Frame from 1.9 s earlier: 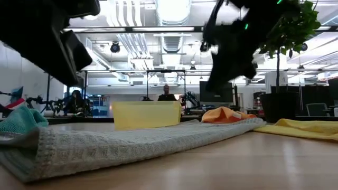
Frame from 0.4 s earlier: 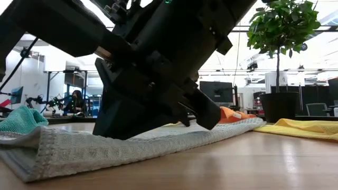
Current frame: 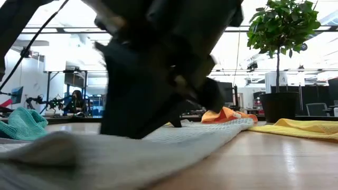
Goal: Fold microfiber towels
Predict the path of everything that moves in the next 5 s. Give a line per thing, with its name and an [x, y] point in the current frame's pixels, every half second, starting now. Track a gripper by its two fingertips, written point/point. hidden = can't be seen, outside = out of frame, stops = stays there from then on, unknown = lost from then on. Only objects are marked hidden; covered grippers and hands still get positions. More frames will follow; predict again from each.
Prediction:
grey waffle towel: [114, 153] [169, 157] [187, 157] [187, 157] [187, 157] [187, 157] [186, 157] [184, 158] stops
robot's left gripper: [173, 133]/[173, 133] [162, 131]/[162, 131] [163, 120]/[163, 120] [158, 57]/[158, 57] [61, 8]/[61, 8] [33, 17]/[10, 6] [83, 123]/outside outside outside outside outside
robot's right gripper: [126, 178]/[126, 178] outside [261, 131]/[261, 131] outside outside outside outside outside outside outside outside

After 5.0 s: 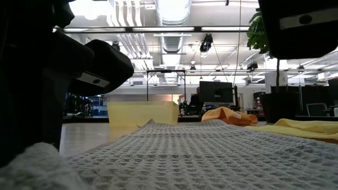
grey waffle towel: [182, 158] [176, 129] [169, 100] [169, 103] [182, 121] [177, 121] [183, 123] [185, 124] [185, 128] [185, 132] [185, 133]
robot's left gripper: outside outside outside [42, 96]/[42, 96] [99, 87]/[99, 87] [121, 97]/[121, 97] [140, 99]/[140, 99] [149, 101]/[149, 101] [151, 112]/[150, 113] [151, 96]/[151, 95] [136, 83]/[136, 83]
robot's right gripper: outside outside outside outside [255, 79]/[255, 80] [231, 87]/[231, 87] [229, 95]/[229, 95] [236, 109]/[236, 109] [227, 112]/[227, 112] [220, 89]/[221, 92] [236, 72]/[233, 76]

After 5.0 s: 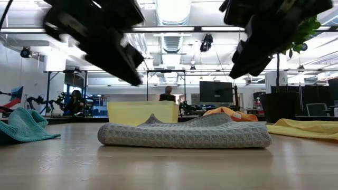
grey waffle towel: [185, 133] [185, 133] [185, 134] [180, 130] [177, 113] [177, 118] [164, 115] [156, 105] [150, 112] [148, 117] [125, 127]
robot's left gripper: [136, 83]/[136, 83] [135, 77]/[123, 71] [124, 143]/[106, 148] [108, 152]/[99, 157] [76, 95]/[74, 94] [114, 99]/[114, 99] [112, 102]/[112, 102] [92, 96]/[92, 96] [103, 82]/[103, 82] [89, 104]/[89, 104] [79, 116]/[72, 117]
robot's right gripper: [236, 72]/[233, 76] [269, 96]/[245, 105] [264, 145]/[240, 139] [255, 154]/[248, 151] [296, 88]/[295, 88] [250, 113]/[249, 113] [212, 93]/[212, 93] [217, 84]/[217, 84] [218, 84]/[218, 84] [204, 87]/[204, 87] [198, 93]/[197, 96]

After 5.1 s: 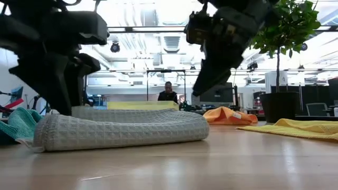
grey waffle towel: [121, 129] [121, 131] [123, 132] [126, 130] [132, 129] [136, 132] [135, 131] [136, 132] [139, 132] stops
robot's left gripper: [77, 112]/[68, 114] [91, 96]/[85, 96] [96, 131]/[93, 134] [101, 138]/[98, 140] [96, 143]/[92, 145] [97, 144]/[93, 146] [103, 142]/[100, 144] [106, 141]/[104, 142] [121, 130]/[120, 129] [129, 125]/[127, 122] [125, 127]/[123, 124]
robot's right gripper: [195, 90]/[195, 94] [179, 64]/[172, 77] [146, 114]/[136, 100] [138, 140]/[136, 109] [173, 145]/[167, 118] [198, 123]/[185, 101] [221, 144]/[196, 120] [200, 143]/[182, 117] [186, 142]/[169, 118] [185, 147]/[167, 122] [182, 151]/[174, 142]

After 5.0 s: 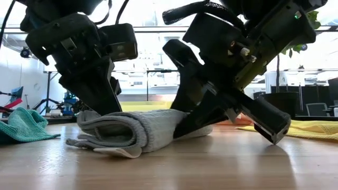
grey waffle towel: [140, 131] [140, 119] [134, 69] [136, 62] [147, 90] [152, 108] [151, 103] [152, 88] [154, 73] [155, 74] [155, 70]
robot's left gripper: [125, 126]/[123, 124] [121, 54]/[118, 46] [92, 16]/[89, 7] [80, 14]/[75, 6] [69, 22]/[64, 16] [70, 22]/[65, 17] [90, 29]/[89, 31] [128, 41]/[130, 42] [148, 49]/[152, 49] [143, 60]/[148, 60] [149, 52]/[155, 49]
robot's right gripper: [181, 150]/[175, 143] [161, 105]/[160, 105] [140, 41]/[139, 41] [138, 49]/[139, 50] [155, 81]/[156, 81] [155, 97]/[155, 97] [149, 98]/[149, 98] [154, 68]/[155, 68] [154, 64]/[154, 64] [155, 63]/[155, 63] [156, 58]/[156, 58]

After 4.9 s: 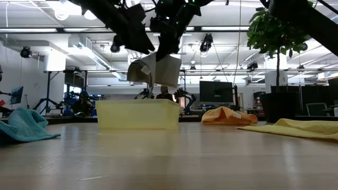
grey waffle towel: [154, 71] [160, 67] [161, 64] [160, 62] [157, 62] [143, 73] [139, 70] [136, 68] [134, 64] [133, 57] [133, 54]
robot's left gripper: [148, 52]/[153, 50] [149, 56]/[155, 53] [146, 62]/[150, 61] [144, 58]/[145, 57] [141, 56]/[141, 56] [140, 54]/[140, 54] [131, 58]/[131, 58] [126, 53]/[126, 53] [129, 43]/[129, 43] [121, 39]/[120, 39] [120, 38]/[120, 37]
robot's right gripper: [156, 60]/[156, 60] [162, 57]/[162, 57] [162, 52]/[162, 52] [163, 51]/[162, 51] [163, 51]/[162, 52] [157, 50]/[157, 55] [134, 40]/[138, 49] [126, 39]/[131, 46] [129, 44]/[134, 48] [139, 54]/[144, 57] [150, 60]/[151, 61]

